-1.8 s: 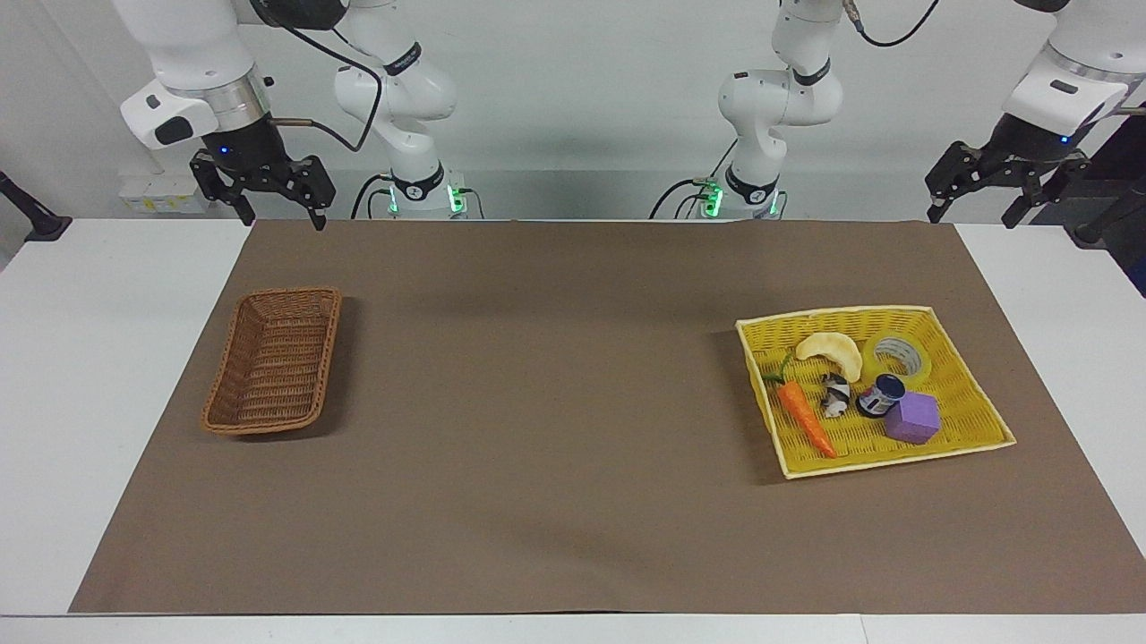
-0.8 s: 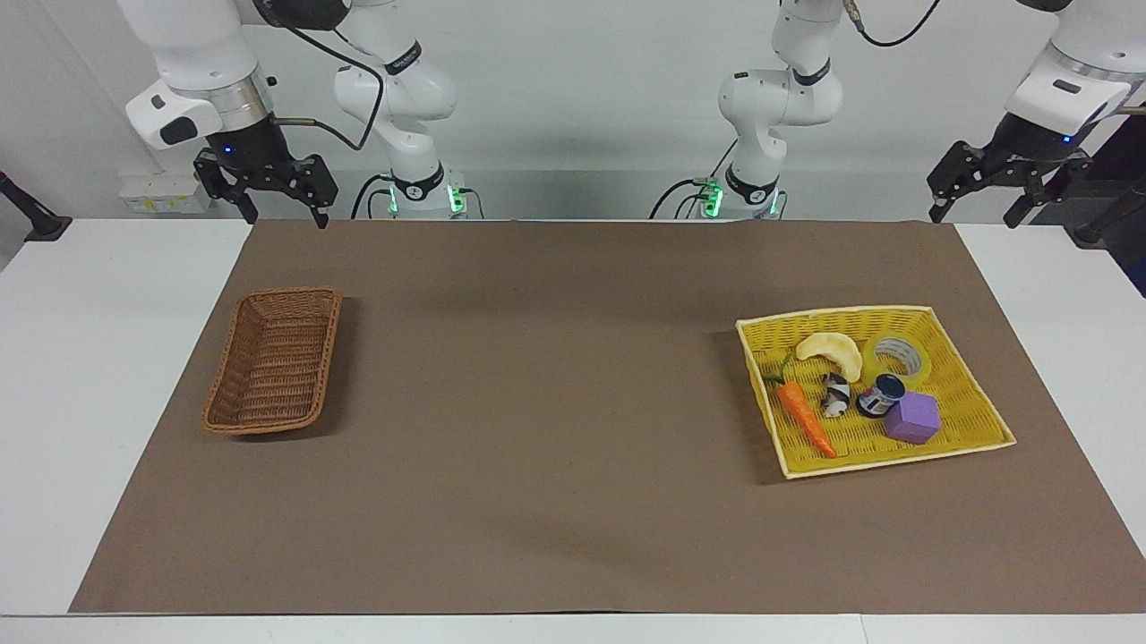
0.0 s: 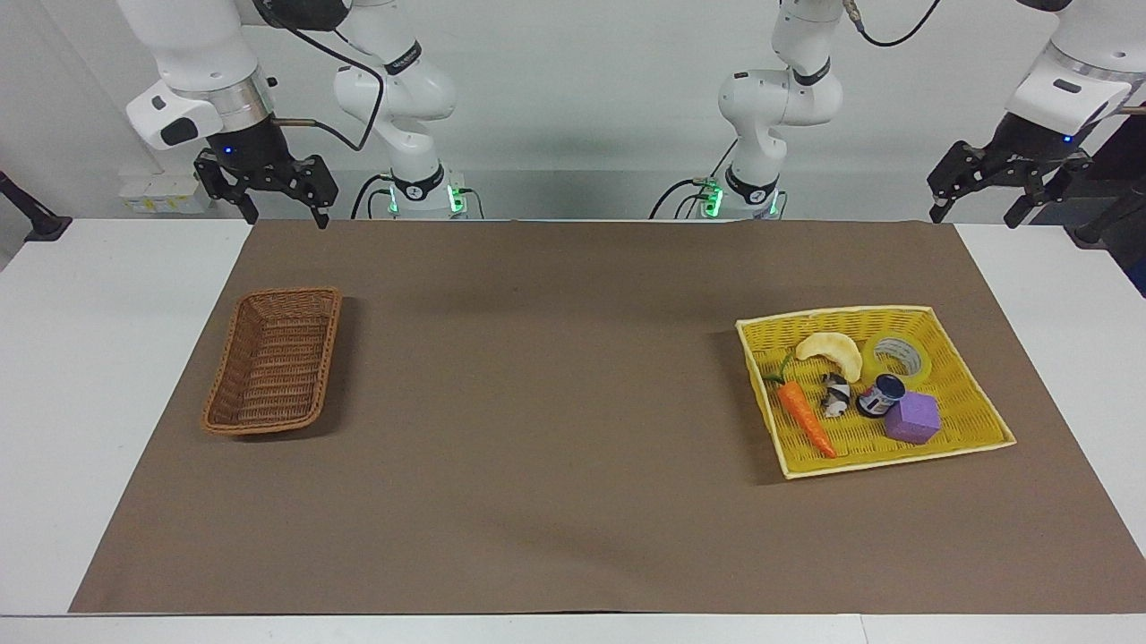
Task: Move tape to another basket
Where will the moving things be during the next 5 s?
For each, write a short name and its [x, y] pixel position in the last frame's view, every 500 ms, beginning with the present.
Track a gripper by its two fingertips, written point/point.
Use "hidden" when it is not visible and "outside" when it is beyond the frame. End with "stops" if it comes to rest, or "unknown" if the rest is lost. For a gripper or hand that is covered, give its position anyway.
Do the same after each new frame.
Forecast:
robot's left gripper: [940, 218]/[1009, 221] [940, 218]/[1009, 221] [937, 219]/[1006, 223] [937, 263]/[1003, 269] [927, 313]/[987, 322] [912, 355]/[968, 364] [904, 369]/[957, 379] [903, 357]/[954, 370] [895, 357]/[927, 366] [914, 361]/[926, 365] [920, 349]/[933, 352]
robot's right gripper: [256, 220]/[321, 224] [256, 220]/[321, 224] [261, 221]/[326, 224] [263, 221]/[327, 224] [281, 222]/[343, 222] [318, 238]/[376, 233] [363, 254]/[418, 244] [380, 263]/[435, 252] [386, 263]/[440, 251] [402, 266]/[453, 252] [461, 279]/[505, 262]

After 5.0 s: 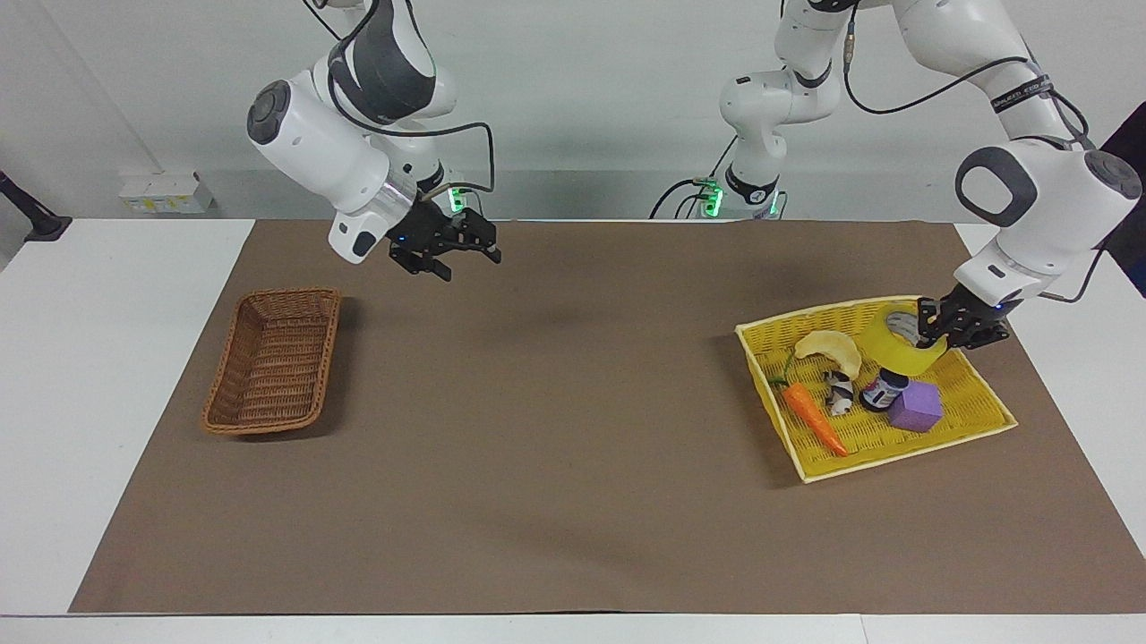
yellow tape roll: [906, 340] [826, 343] [743, 348] [680, 352] [663, 351] [663, 351] [662, 352] [658, 348] [656, 345] stops
robot's left gripper: [921, 350]/[934, 354] [847, 350]/[860, 352] [757, 364]/[770, 366] [691, 360]/[703, 362] [680, 358]/[692, 360] [680, 359]/[692, 360] [679, 358]/[690, 360] [675, 355]/[686, 356] [675, 354]/[686, 355] [671, 353]/[699, 357] [667, 350]/[701, 355]
robot's right gripper: [455, 277]/[500, 261] [545, 288]/[587, 267] [604, 302]/[647, 282] [620, 330]/[664, 314] [610, 348]/[653, 333] [612, 356]/[654, 342] [632, 354]/[653, 347] [640, 355]/[645, 353] [640, 353]/[645, 351] [639, 346]/[643, 345] [637, 344]/[640, 343]

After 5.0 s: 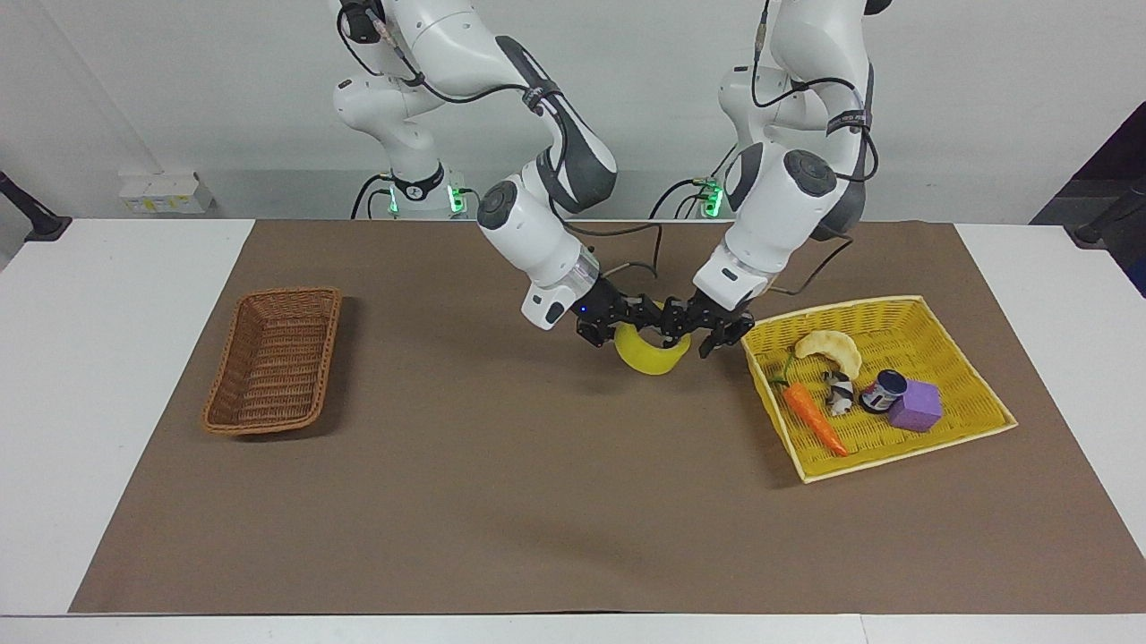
yellow tape roll: [652, 340] [639, 338] [605, 335] [473, 331] [367, 333] [284, 335] [253, 342] [257, 349] stops
robot's left gripper: [667, 351]/[701, 356] [685, 330]/[726, 336] [769, 306]/[822, 314] [870, 251]/[937, 261] [887, 216]/[957, 226] stops
robot's right gripper: [637, 344]/[640, 343] [634, 341]/[637, 340] [594, 345]/[596, 344] [453, 337]/[456, 336] [347, 342]/[350, 341] [259, 339]/[262, 339] [232, 345]/[235, 345] [228, 347]/[256, 350] [216, 345]/[271, 349] [219, 354]/[278, 357] [266, 344]/[326, 348]

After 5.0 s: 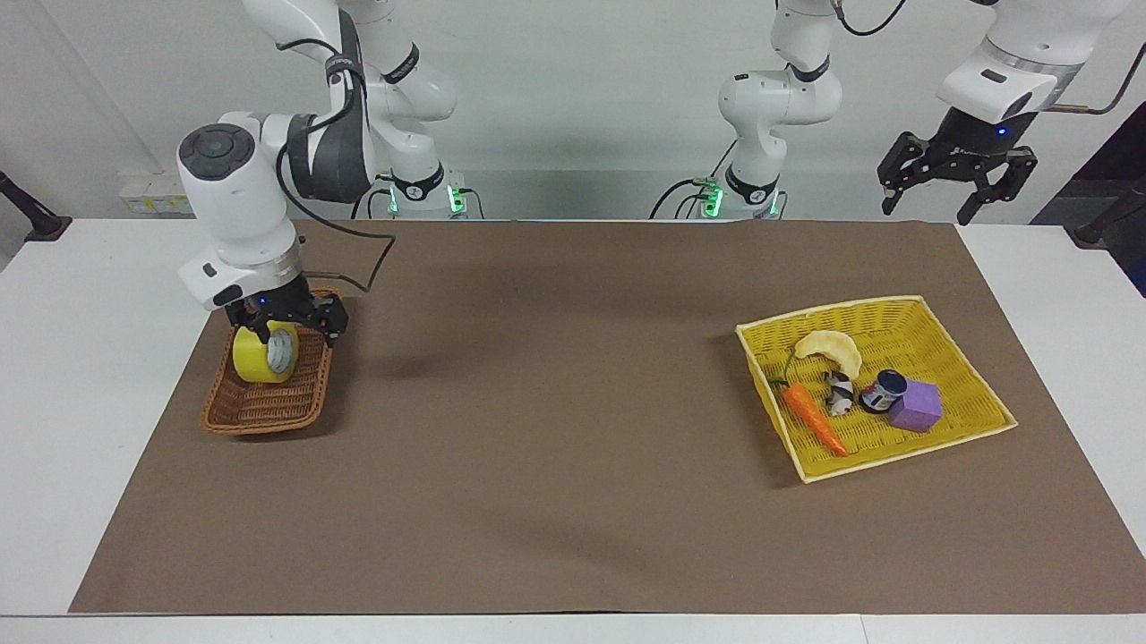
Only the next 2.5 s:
robot's right gripper: [270, 339]/[330, 343] [260, 275]/[323, 283] [252, 244]/[316, 251] [254, 231]/[320, 236] stops

